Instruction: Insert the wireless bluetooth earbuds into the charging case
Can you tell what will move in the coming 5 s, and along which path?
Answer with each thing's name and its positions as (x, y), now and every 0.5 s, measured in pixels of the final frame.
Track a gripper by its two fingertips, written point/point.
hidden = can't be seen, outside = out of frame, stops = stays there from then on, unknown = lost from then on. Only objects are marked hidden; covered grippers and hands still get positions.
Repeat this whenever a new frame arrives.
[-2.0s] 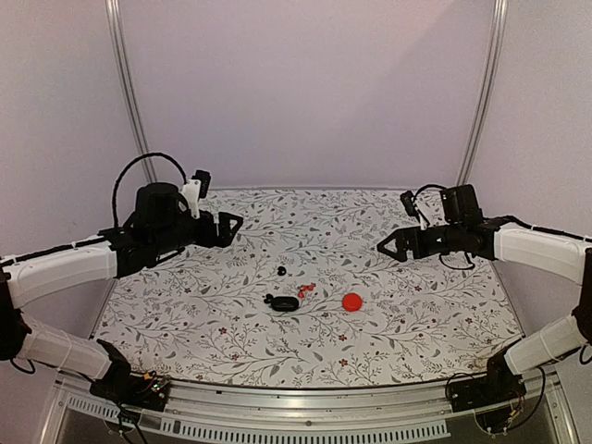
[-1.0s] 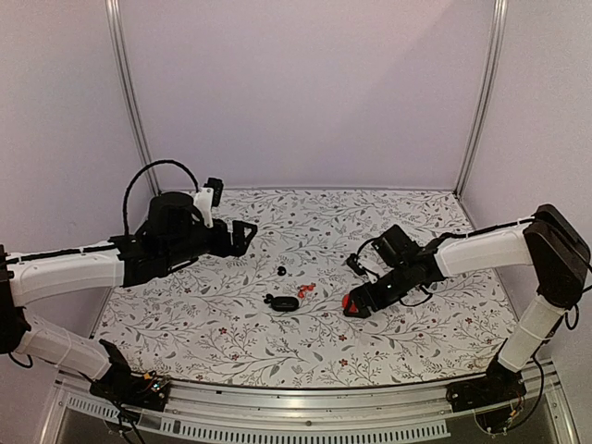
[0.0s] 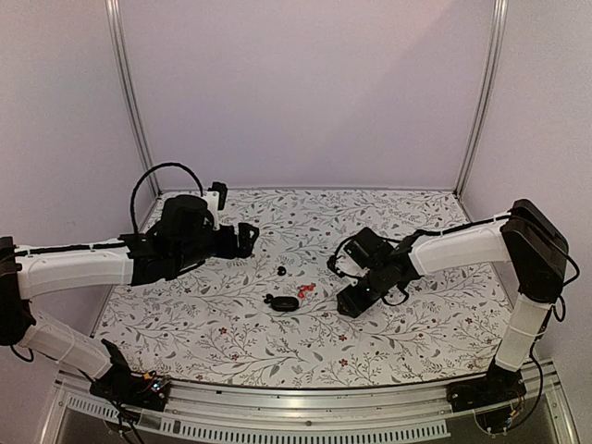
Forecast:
red charging case: (350, 304) (352, 299) (352, 268) (362, 248) (367, 243) (365, 246) (365, 247) (366, 250) (347, 256) (338, 245) (349, 263)
robot's left gripper: (223, 229)/(258, 232) (226, 226)/(257, 230) (256, 247)/(277, 253) (289, 236)/(305, 239) (317, 246)/(330, 249) (341, 235)/(354, 236) (355, 248)/(366, 248) (361, 253)/(365, 252) (342, 255)/(346, 255) (333, 244)/(334, 248) (346, 259)/(346, 264)
robot's right gripper: (340, 311)/(356, 299) (346, 309)/(358, 298) (346, 274)/(359, 263) (359, 250)/(372, 236) (360, 254)/(371, 238) (357, 257)/(368, 241) (356, 258)/(368, 242) (357, 261)/(370, 246) (353, 264)/(375, 235) (368, 283)/(374, 259) (369, 286)/(370, 264)

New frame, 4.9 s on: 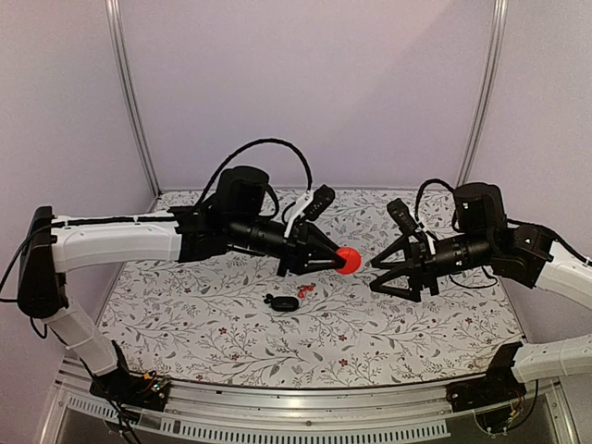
red charging case: (348, 261) (356, 273) (357, 280) (359, 281) (360, 281) (362, 279) (363, 276) (366, 271) stops
robot's left gripper: (343, 257)/(343, 263) (351, 269)/(351, 276) (354, 277)/(354, 283) (356, 276)/(355, 283) (356, 278)/(355, 285) (358, 271)/(357, 283) (353, 262)/(352, 283) (350, 255)/(351, 273) (339, 252)/(340, 271) (356, 264)/(356, 278) (362, 263)/(361, 273)
robot's right gripper: (371, 287)/(372, 265) (366, 286)/(366, 270) (362, 284)/(361, 272) (358, 292)/(357, 282) (355, 295)/(354, 288) (358, 292)/(358, 285) (359, 289)/(359, 282) (362, 284)/(362, 276) stops

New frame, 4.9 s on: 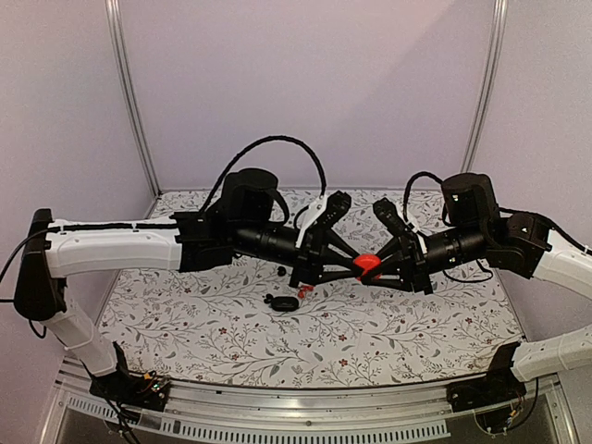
red charging case: (367, 267) (364, 273) (361, 277) (360, 277) (360, 277) (360, 278) (363, 278) (367, 277) (365, 277) (368, 277) (372, 277)
robot's left gripper: (362, 262)/(361, 273) (361, 266)/(361, 272) (354, 272)/(353, 278) (354, 272)/(354, 278) (354, 272)/(354, 278) (353, 264)/(354, 282) (356, 257)/(357, 281) (361, 262)/(362, 284) (354, 254)/(355, 274) (339, 239)/(341, 258) (292, 228)/(304, 240)
robot's right gripper: (362, 280)/(362, 272) (362, 282)/(362, 272) (364, 286)/(365, 268) (363, 286)/(364, 271) (363, 284)/(363, 277) (363, 284)/(363, 277) (368, 284)/(368, 278) (369, 283)/(370, 277) (369, 284)/(370, 277) (369, 287)/(369, 281) (379, 283)/(379, 276)

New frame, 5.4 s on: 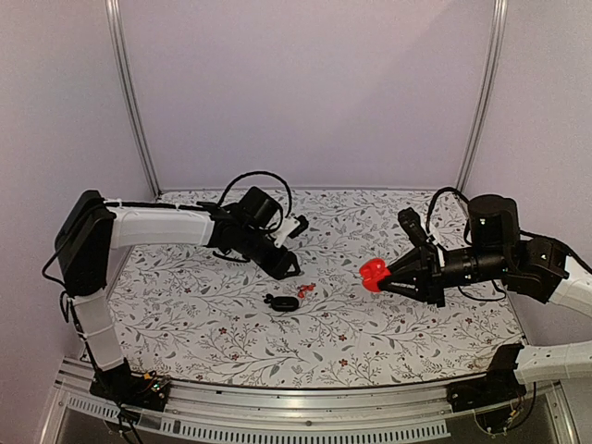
red charging case: (375, 276) (375, 275) (375, 275) (376, 275) (376, 274) (377, 273) (378, 272) (372, 270) (368, 241) (359, 240) (354, 246)
red earbud: (302, 293) (302, 293) (302, 293) hidden (301, 286) (302, 274) (301, 273) (313, 262) (321, 268) (321, 252) (315, 247)
robot's left gripper: (286, 263)/(298, 272) (296, 280)/(307, 289) (297, 288)/(306, 296) (297, 291)/(302, 296) (290, 287)/(293, 290) (299, 270)/(299, 274) (295, 276)/(292, 282) (310, 263)/(308, 269) (316, 274)/(315, 277) (315, 257)/(314, 257) (317, 256)/(317, 255)
robot's right gripper: (379, 284)/(379, 278) (379, 284)/(379, 277) (379, 284)/(379, 277) (379, 283)/(380, 277) (379, 284)/(380, 277) (380, 281)/(382, 275) (384, 282)/(384, 275) (376, 280)/(377, 273) (369, 256)/(372, 247) (360, 252)/(363, 242) (355, 248)/(358, 238)

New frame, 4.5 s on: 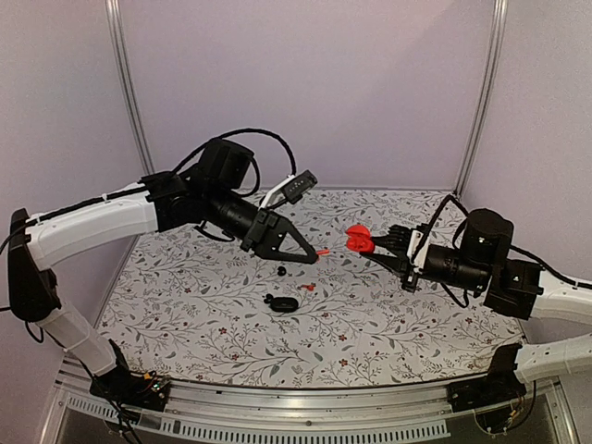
red charging case: (360, 240) (354, 246) (349, 252) (344, 266) (335, 287) (323, 298) (320, 301) stops
red earbud: (321, 253) (316, 248) (310, 243) (305, 254) (303, 285) (302, 298) (302, 303) (305, 304) (305, 305) (307, 305) (310, 304)
robot's left gripper: (314, 258)/(314, 258) (317, 256)/(317, 255) (315, 253)/(316, 252) (300, 264)/(301, 269) (298, 293)/(299, 299) (293, 301)/(293, 309) (293, 305)/(294, 313) (299, 306)/(300, 313) (298, 307)/(298, 312) (301, 305)/(301, 311) (304, 304)/(304, 309)
robot's right gripper: (361, 251)/(364, 241) (355, 247)/(358, 237) (352, 264)/(355, 254) (345, 279)/(346, 269) (337, 301)/(337, 292) (324, 309)/(324, 300) (324, 312)/(324, 303) (325, 313)/(325, 304) (326, 310)/(326, 301) (325, 311)/(325, 302) (323, 315)/(324, 306)

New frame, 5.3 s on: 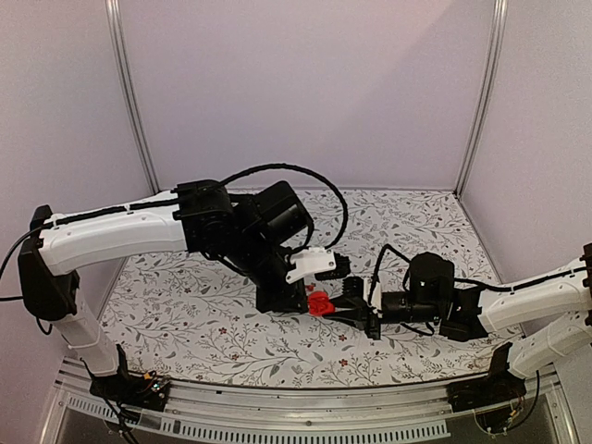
red charging case: (320, 303) (320, 303) (321, 304) (321, 308) (322, 308) (324, 305) (330, 298) (344, 287) (359, 275) (369, 268) (374, 266)
red earbud: (310, 304) (311, 304) (313, 305) (314, 309) (317, 309) (320, 307) (326, 301) (340, 289) (354, 277) (364, 269) (369, 267)
robot's left gripper: (305, 306)/(305, 311) (305, 306)/(305, 312) (306, 307)/(307, 313) (307, 311)/(307, 316) (310, 313)/(311, 318) (313, 308)/(314, 317) (316, 301)/(317, 315) (304, 272)/(308, 295) (260, 208)/(284, 232) (283, 249)/(299, 274) (306, 276)/(310, 291)
robot's right gripper: (324, 315)/(324, 306) (324, 314)/(324, 305) (324, 315)/(325, 306) (324, 318)/(324, 309) (325, 317)/(326, 308) (326, 316)/(327, 307) (326, 314)/(327, 305) (327, 313)/(327, 303) (352, 280)/(354, 272) (375, 275)/(377, 268) (375, 278)/(377, 271)

